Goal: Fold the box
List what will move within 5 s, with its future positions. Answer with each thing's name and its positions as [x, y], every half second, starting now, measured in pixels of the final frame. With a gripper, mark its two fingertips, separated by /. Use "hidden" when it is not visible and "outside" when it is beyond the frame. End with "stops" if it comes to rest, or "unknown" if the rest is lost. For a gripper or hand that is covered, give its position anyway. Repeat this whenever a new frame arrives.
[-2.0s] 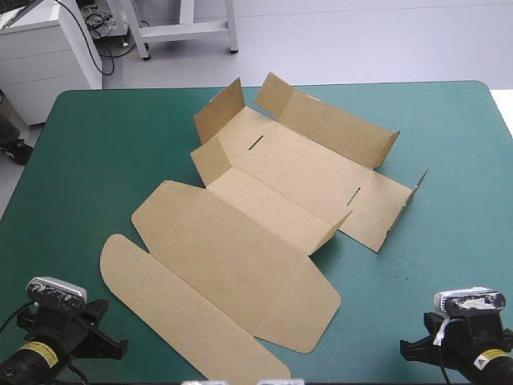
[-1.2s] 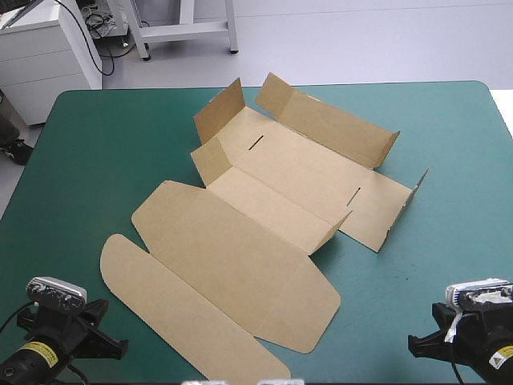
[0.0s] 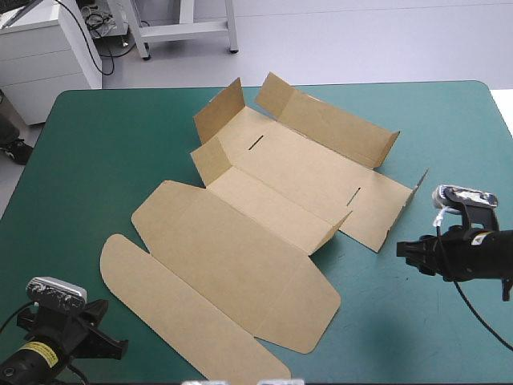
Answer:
brown cardboard box: [261, 223] [261, 223] [261, 223] [261, 223] [261, 223] [261, 224] [261, 226] [270, 227] [288, 228] [286, 229] [259, 247]
right gripper: [407, 260]/[414, 261] [358, 236]/[365, 243] [338, 225]/[353, 239] [325, 226]/[340, 238] [330, 229]/[341, 237] [334, 226]/[342, 231] [337, 223]/[343, 226] [345, 212]/[349, 213] [351, 189]/[355, 189] [332, 173]/[336, 172] [283, 172]/[285, 169]

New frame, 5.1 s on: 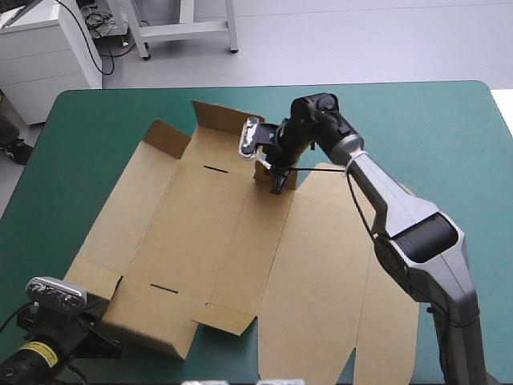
brown cardboard box: [251, 253] [242, 253] [242, 258] stops
left gripper: [99, 302]/[106, 305] [99, 302]/[106, 305] [99, 302]/[106, 305] [99, 302]/[106, 305] [99, 302]/[106, 305] [101, 278]/[107, 281] [103, 248]/[109, 251] [99, 221]/[104, 226] [67, 216]/[72, 222] [36, 211]/[40, 218] [27, 214]/[31, 221]
right gripper: [270, 172]/[271, 169] [251, 175]/[251, 172] [249, 175]/[249, 170] [339, 178]/[344, 174] [432, 181]/[442, 177] [453, 197]/[463, 194] [455, 216]/[464, 213] [456, 233]/[465, 230] [454, 234]/[463, 231] stops

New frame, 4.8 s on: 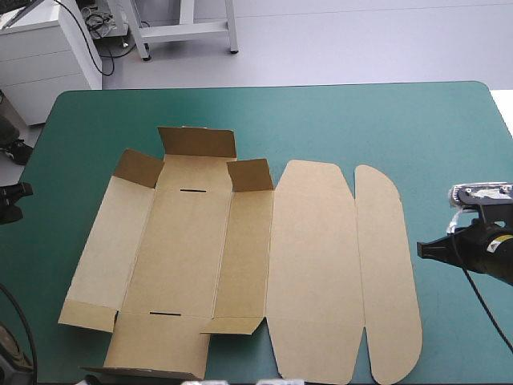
brown cardboard box: [242, 258] [242, 258] [242, 258] [242, 258] [242, 258] [243, 258] [244, 257] [241, 253] [245, 248] [268, 245] [292, 253]
left gripper: [18, 209]/[22, 216] [40, 222]/[44, 229] [63, 235]/[66, 243] [88, 249]/[87, 258] [117, 264]/[105, 271] [123, 266]/[112, 271] [116, 263]/[113, 266] [115, 246]/[112, 249] [129, 215]/[126, 216] [179, 168]/[176, 165] [233, 165]/[232, 160]

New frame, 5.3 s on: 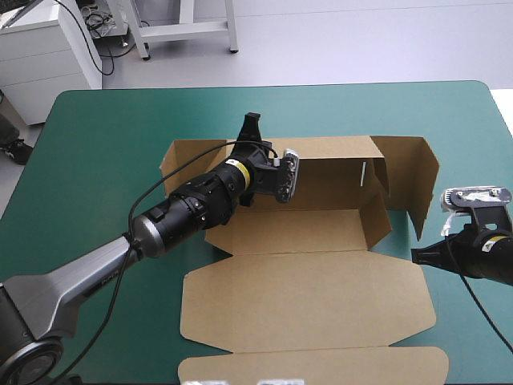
brown cardboard box: [309, 258] [316, 256] [326, 254] [331, 253] [331, 253] [331, 253] [331, 253] [331, 253] [331, 253] [330, 254] [327, 255]
left gripper: [269, 162]/[269, 157] [285, 158]/[285, 153] [298, 162]/[297, 157] [303, 165]/[302, 160] stops
right gripper: [446, 240]/[455, 237] [449, 235]/[457, 232] [455, 210]/[464, 207] [459, 180]/[467, 177] [457, 144]/[466, 142] [457, 130]/[465, 129] [440, 121]/[450, 121] [426, 122]/[438, 123] [417, 126]/[431, 126] [423, 140]/[436, 141] [427, 167]/[443, 171]

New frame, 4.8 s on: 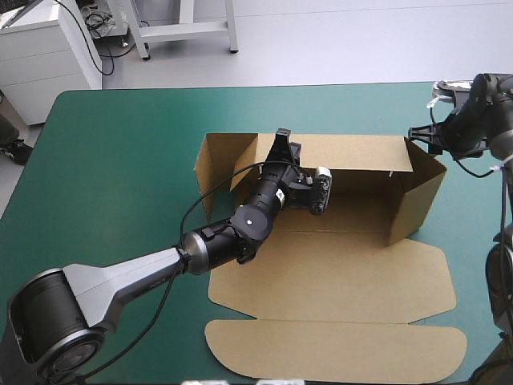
left gripper: [302, 166]/[301, 161] [301, 165]/[301, 160] [301, 165]/[301, 160] [301, 165]/[301, 160] [302, 165]/[301, 160] [303, 166]/[302, 161] [298, 163]/[297, 158] [295, 161]/[294, 157] [295, 162]/[294, 157] [299, 173]/[300, 151] [324, 194]/[331, 160]
right gripper: [430, 152]/[442, 154] [424, 179]/[443, 186] [414, 195]/[437, 203] [401, 202]/[422, 211] [398, 216]/[421, 221] [386, 215]/[409, 218] [377, 193]/[397, 197] [375, 178]/[391, 181] [377, 178]/[388, 180] stops

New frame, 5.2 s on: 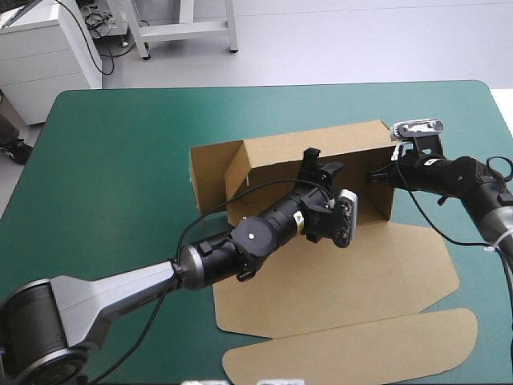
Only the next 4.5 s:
brown cardboard box: [323, 252] [314, 253] [304, 257] [299, 260] [296, 252] [294, 252] [294, 252] [294, 252] [295, 251] [297, 246]
left gripper: [334, 201]/[343, 164] [319, 184]/[315, 147] [207, 115]/[173, 94] [100, 123]/[85, 119] [63, 148]/[59, 144] [65, 152]/[61, 148] stops
right gripper: [379, 176]/[386, 178] [377, 174]/[385, 176] [375, 176]/[382, 178] [364, 181]/[371, 181] [351, 166]/[358, 166] [365, 126]/[380, 125] [355, 157]/[380, 158] [342, 179]/[370, 180] [344, 181]/[362, 182] [354, 178]/[360, 177]

